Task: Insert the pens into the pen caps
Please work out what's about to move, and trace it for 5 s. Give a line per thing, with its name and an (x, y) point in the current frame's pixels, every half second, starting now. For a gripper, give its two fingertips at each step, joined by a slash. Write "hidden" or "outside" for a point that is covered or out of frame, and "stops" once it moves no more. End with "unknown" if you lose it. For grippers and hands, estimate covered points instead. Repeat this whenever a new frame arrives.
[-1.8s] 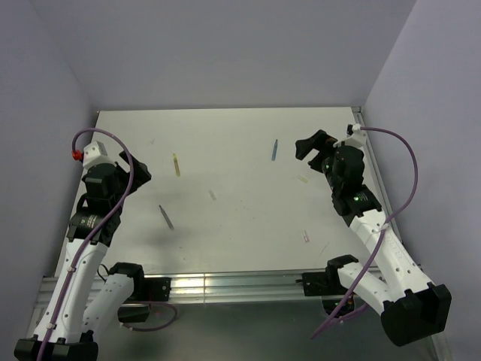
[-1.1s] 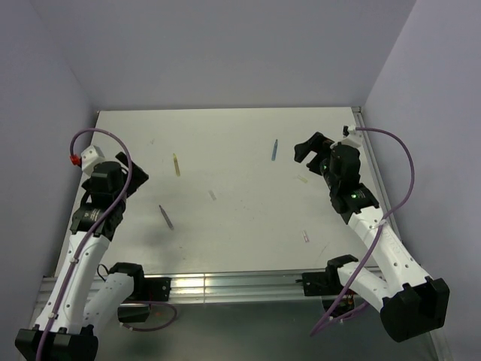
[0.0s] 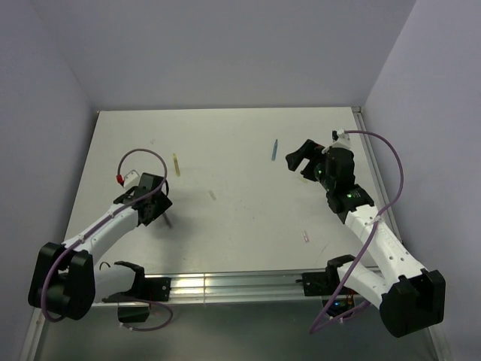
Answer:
purple pen: (166, 217) (166, 217) (166, 217) (166, 217) (168, 215) (169, 214) (173, 214) (179, 212) (183, 210) stops
robot's left gripper: (151, 216)/(165, 205) (154, 218)/(165, 209) (157, 214)/(164, 209) (160, 214)/(166, 210) (163, 213)/(167, 211) (166, 211)/(167, 211) (173, 212)/(174, 211) (178, 207)/(178, 207) (181, 206)/(182, 205) stops
robot's right gripper: (288, 156)/(308, 164) (286, 157)/(306, 165) (286, 157)/(305, 165) (286, 157)/(305, 165) (286, 158)/(305, 166) (286, 164)/(304, 171) (291, 190)/(308, 199) (293, 217)/(307, 226) (303, 225)/(316, 232) (304, 230)/(314, 235) (301, 231)/(310, 235)

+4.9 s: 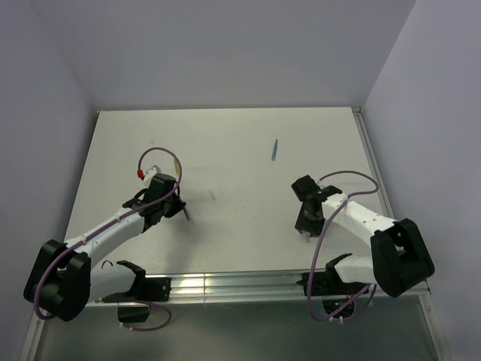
purple pen: (184, 210) (184, 210) (185, 210) (189, 211) (196, 207) (205, 196) (218, 182) (227, 183) (231, 183) (233, 182) (237, 182)
translucent pink pen cap: (307, 236) (304, 236) (286, 224) (262, 209) (253, 206) stops
robot's left gripper: (182, 205)/(183, 204) (182, 206)/(183, 205) (183, 206)/(183, 205) (186, 208)/(187, 208) (194, 203)/(194, 203) (203, 190)/(204, 190) (218, 175)/(219, 175) (228, 177)/(228, 177) (230, 174)/(231, 174) (232, 175)/(232, 175) (228, 176)/(234, 175)
robot's right gripper: (302, 231)/(311, 235) (304, 233)/(307, 234) (289, 218)/(289, 218) (258, 203)/(258, 203) (248, 201)/(257, 202) (242, 182)/(251, 183) (228, 189)/(236, 187) (225, 188)/(232, 186) (222, 188)/(227, 187) (223, 187)/(225, 187) (226, 187)/(228, 187)

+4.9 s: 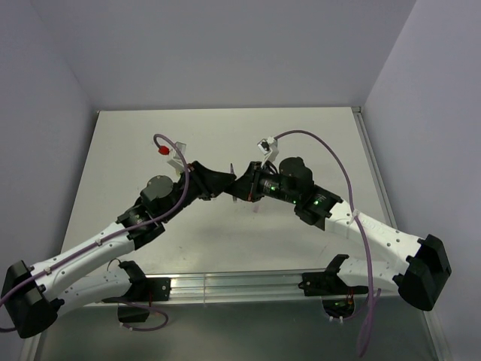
purple pen: (233, 183) (266, 175) (293, 194) (297, 199) (298, 201) (299, 202) (298, 202) (277, 201) (240, 198) (227, 191) (224, 189)
translucent pink pen cap: (255, 207) (255, 207) (255, 207) hidden hidden hidden hidden hidden (224, 152) (222, 160) (220, 160)
robot's left gripper: (230, 176)/(234, 175) (213, 167)/(231, 166) (235, 188)/(245, 188) (248, 204)/(260, 206) (249, 204)/(260, 208) (251, 204)/(259, 207) (254, 205)/(254, 205) (236, 152)/(236, 152) (224, 152)/(224, 152) (223, 160)/(223, 160) (220, 158)/(220, 158)
robot's right gripper: (225, 187)/(227, 187) (258, 178)/(260, 178) (285, 197)/(287, 197) (288, 202)/(290, 202) (290, 204)/(292, 204) (290, 204)/(292, 204) (290, 204)/(292, 205) (276, 202)/(278, 202) (226, 201)/(227, 200) (215, 197)/(217, 196) (215, 194)/(216, 193)

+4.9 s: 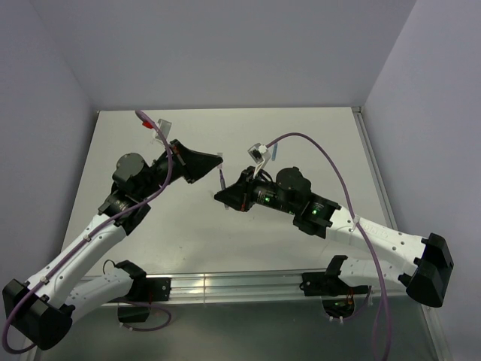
purple pen: (224, 189) (223, 188) (223, 188) (224, 187) (225, 185) (224, 180) (221, 178) (220, 179) stops
robot's right gripper: (215, 194)/(216, 193) (215, 193)/(216, 193) (215, 193)/(216, 192) (215, 193)/(217, 192) (217, 190)/(219, 189) (216, 184)/(217, 183) (212, 180)/(214, 179) (211, 182)/(213, 181) stops

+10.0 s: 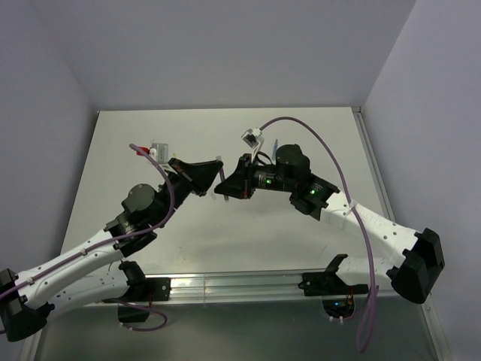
purple pen: (223, 181) (236, 159) (241, 131) (244, 141) (247, 146) (247, 148) stops
translucent pink pen cap: (220, 164) (237, 141) (243, 115) hidden hidden hidden hidden (245, 142) stops
robot's left gripper: (222, 164)/(222, 164) (228, 163)/(237, 165) (188, 146)/(201, 144) (174, 155)/(188, 152) (176, 156)/(190, 154) (179, 158)/(193, 157) stops
robot's right gripper: (216, 185)/(217, 184) (226, 163)/(227, 162) (234, 138)/(236, 138) (243, 147)/(246, 147) (247, 151)/(249, 151) (248, 152)/(251, 152) (248, 152)/(252, 153) (254, 143)/(259, 143) (277, 138)/(282, 139) (276, 144)/(282, 145) (275, 144)/(281, 145)

